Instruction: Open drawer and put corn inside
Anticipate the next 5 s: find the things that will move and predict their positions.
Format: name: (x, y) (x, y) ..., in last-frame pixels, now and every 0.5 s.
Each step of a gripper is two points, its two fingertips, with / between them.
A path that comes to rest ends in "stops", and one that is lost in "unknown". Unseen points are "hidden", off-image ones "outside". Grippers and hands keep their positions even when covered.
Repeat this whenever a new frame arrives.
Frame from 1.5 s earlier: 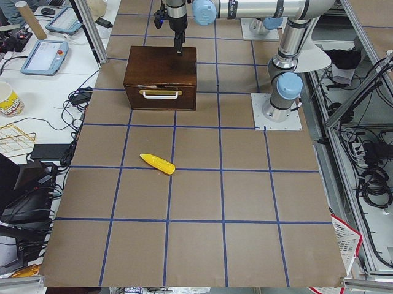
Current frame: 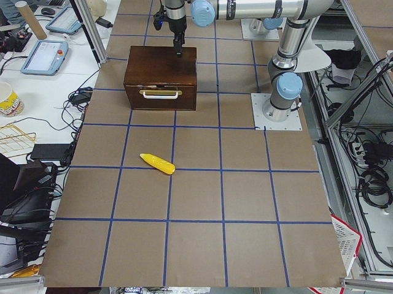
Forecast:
robot's left gripper: (180, 57)/(183, 45) (180, 58)/(182, 45) (180, 57)/(183, 45) (179, 59)/(181, 46) (176, 66)/(177, 53) (172, 77)/(173, 63) (168, 92)/(168, 76) (165, 103)/(167, 86) (161, 108)/(163, 91) (159, 109)/(161, 91) (163, 111)/(164, 94)

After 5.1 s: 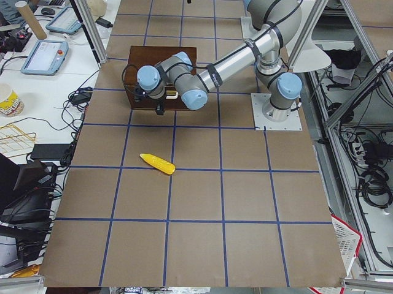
wooden drawer with white handle: (161, 93) (161, 93) (161, 93) (161, 93) (161, 93) (161, 93) (161, 94) (160, 95) (160, 96) (160, 99) (159, 101)
robot's left gripper: (163, 111)/(164, 93) (163, 111)/(164, 94) (163, 112)/(164, 95) (164, 113)/(164, 96) (164, 113)/(164, 96) (163, 114)/(164, 97) (162, 114)/(163, 97) (162, 116)/(163, 99) (161, 120)/(163, 104) (162, 126)/(163, 109) (159, 128)/(161, 111)

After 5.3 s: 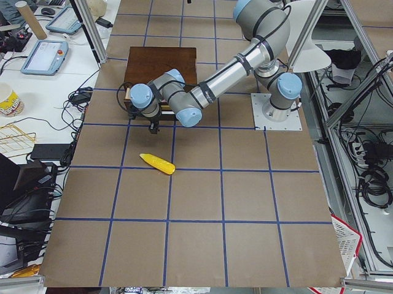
robot's left gripper: (158, 130)/(161, 113) (157, 134)/(160, 117) (156, 136)/(160, 119) (155, 138)/(159, 121) (154, 140)/(158, 123) (154, 138)/(158, 121) (153, 143)/(159, 126) (154, 158)/(163, 142) (157, 164)/(168, 149) (159, 167)/(170, 153) (160, 169)/(171, 155)

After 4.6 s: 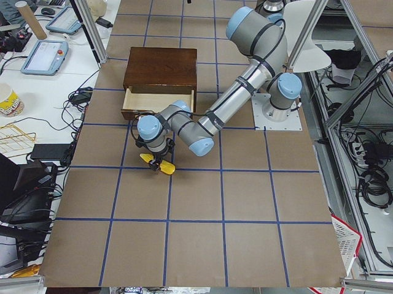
yellow corn cob: (158, 164) (158, 164) (158, 164) (154, 158) (149, 150) (146, 133) (145, 109) (147, 99) (151, 100) (153, 101) (154, 102)
robot's left gripper: (160, 168)/(171, 153) (160, 170)/(171, 155) (159, 172)/(169, 159) (161, 169)/(165, 162) (154, 161)/(159, 155) (153, 135)/(155, 130) (153, 111)/(154, 106) (155, 100)/(156, 95) (159, 103)/(160, 99) stops

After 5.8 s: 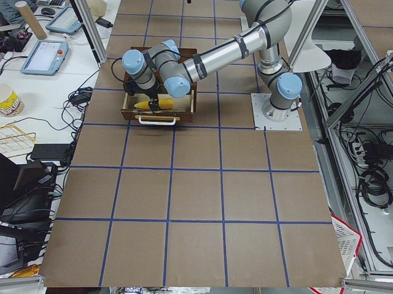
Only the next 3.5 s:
robot's left gripper: (159, 109)/(161, 93) (156, 102)/(159, 86) (156, 90)/(158, 74) (160, 68)/(163, 54) (171, 60)/(174, 47) (179, 57)/(181, 45) (183, 57)/(185, 44) (183, 57)/(185, 44)

